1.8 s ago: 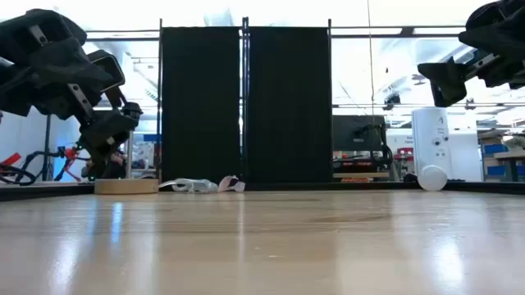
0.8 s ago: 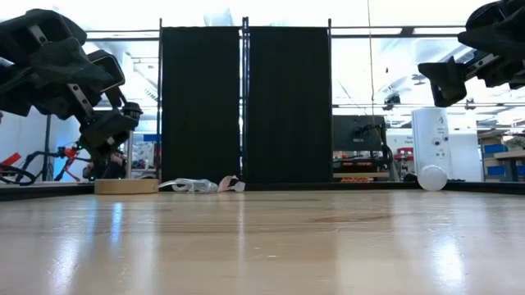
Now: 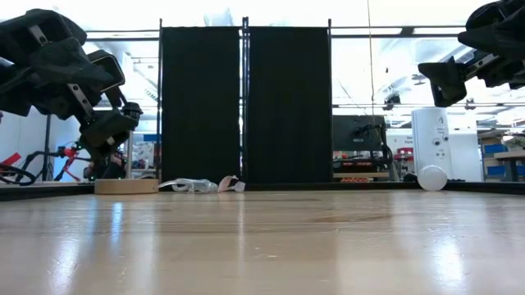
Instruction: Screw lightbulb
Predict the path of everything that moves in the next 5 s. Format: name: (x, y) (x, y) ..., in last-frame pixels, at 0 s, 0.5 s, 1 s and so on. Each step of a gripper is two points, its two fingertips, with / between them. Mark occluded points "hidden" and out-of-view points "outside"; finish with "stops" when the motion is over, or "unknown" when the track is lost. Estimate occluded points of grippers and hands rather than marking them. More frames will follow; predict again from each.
robot's left gripper: (132, 111)/(109, 68) (132, 111)/(109, 68) (132, 111)/(109, 68) (171, 65)/(168, 31) (211, 46)/(218, 14) (239, 54)/(259, 29) (272, 53)/(294, 31) (276, 68)/(301, 47) (281, 66)/(306, 42) (311, 45)/(338, 11) (348, 76)/(377, 42)

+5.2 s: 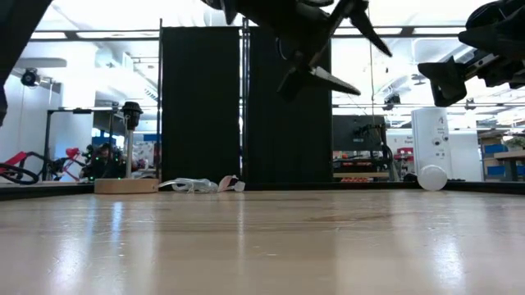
robot's left gripper: (366, 73)/(395, 34) outside outside outside (214, 8)/outside (154, 41)/(174, 38) (118, 53)/(141, 52) (108, 76)/(130, 69) (109, 92)/(132, 86) (88, 79)/(111, 79) (87, 80)/(109, 80)
robot's right gripper: (459, 38)/(418, 66) (449, 55)/(415, 58) outside/(408, 23) (411, 38)/(417, 67) (417, 34)/(430, 58) (375, 23)/(401, 31) (309, 15)/(332, 25) (270, 79)/(291, 87) (308, 99)/(331, 102) (354, 136)/(378, 133) (383, 149)/(407, 141)

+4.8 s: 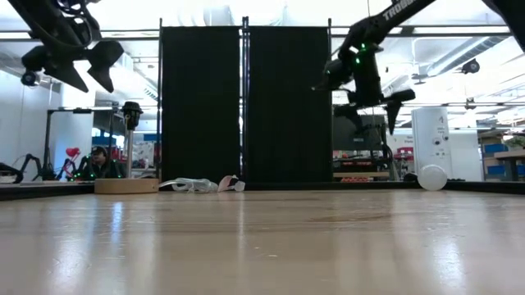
white light bulb: (431, 178) (431, 178) (430, 178) (433, 178) (437, 178) (435, 178) (435, 177) (423, 175) (379, 169) (320, 172) (256, 177)
robot's left gripper: (88, 81)/(110, 82) (85, 83)/(106, 83) (87, 86)/(108, 85) (89, 89)/(110, 88) (90, 90)/(110, 89) (90, 90)/(111, 89) (90, 91)/(111, 89) (90, 91)/(111, 90) (88, 91)/(109, 91) (89, 92)/(110, 93) (96, 98)/(113, 96)
robot's right gripper: (368, 143)/(393, 138) (406, 158)/(432, 147) (417, 175)/(445, 166) (424, 187)/(454, 178) (426, 187)/(455, 178) (423, 184)/(451, 176) (423, 184)/(450, 176) (412, 177)/(438, 171) (355, 165)/(381, 164) (307, 171)/(331, 173) (249, 172)/(263, 172)

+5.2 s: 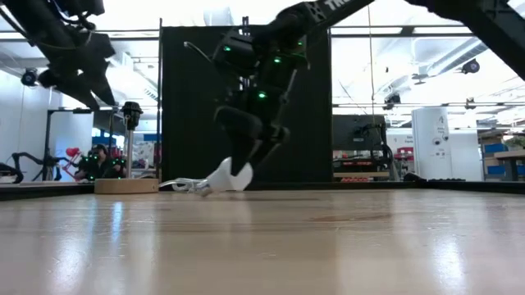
white light bulb: (227, 178) (218, 181) (214, 181) (212, 181) (215, 181) (217, 181) (213, 181) (212, 181) (217, 181) (214, 181) (212, 181)
robot's left gripper: (96, 100)/(109, 95) (92, 97)/(102, 87) (84, 84)/(103, 77) (107, 90)/(124, 84) (99, 114)/(122, 112) (102, 121)/(125, 121) (105, 120)/(128, 122) (113, 119)/(135, 121) (114, 126)/(137, 123) (123, 118)/(145, 115) (126, 118)/(142, 118)
robot's right gripper: (227, 170)/(241, 169) (212, 165)/(229, 164) (221, 96)/(241, 104) (243, 58)/(263, 64) (247, 59)/(267, 65) (247, 61)/(266, 67) (245, 61)/(265, 67) (247, 63)/(263, 66) (251, 68)/(266, 71) (258, 73)/(272, 75) (264, 78)/(278, 81)

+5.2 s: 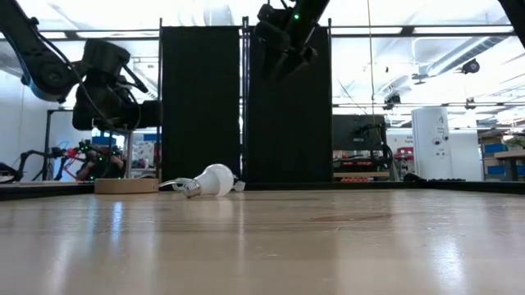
lamp with wooden base: (128, 156) (129, 155) (142, 140) (173, 111) (218, 87) (276, 57) (313, 46) (323, 43) (314, 115) (312, 132) (310, 137)
robot's left gripper: (127, 118)/(142, 117) (130, 115)/(142, 114) (142, 103)/(153, 102) (176, 76)/(186, 73) (224, 54)/(233, 50) (276, 22)/(285, 14) (320, 10)/outside (313, 18)/(328, 6) (308, 78)/(322, 72) (306, 93)/(321, 89) (297, 93)/(319, 89)
robot's right gripper: (262, 77)/(275, 80) (267, 81)/(278, 83) (279, 70)/(290, 74) (293, 55)/(304, 60) (304, 28)/(315, 36) (341, 8)/(350, 20) (374, 4)/(378, 24) outside/(386, 17) outside/(394, 13) outside outside

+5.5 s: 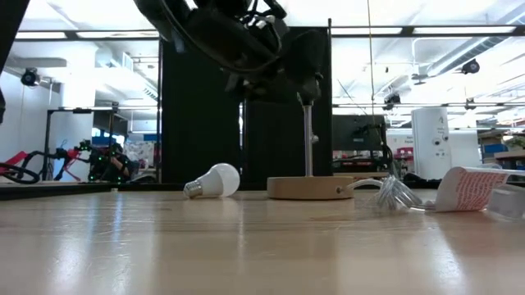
robot's left gripper: (286, 95)/(312, 88) (262, 68)/(287, 49) (271, 79)/(300, 63) (282, 104)/(304, 95) (292, 103)/(312, 95) (305, 97)/(312, 93) (250, 75)/(265, 64) (223, 88)/(246, 71) (206, 109)/(227, 100) (207, 114)/(229, 103) (199, 116)/(221, 106)

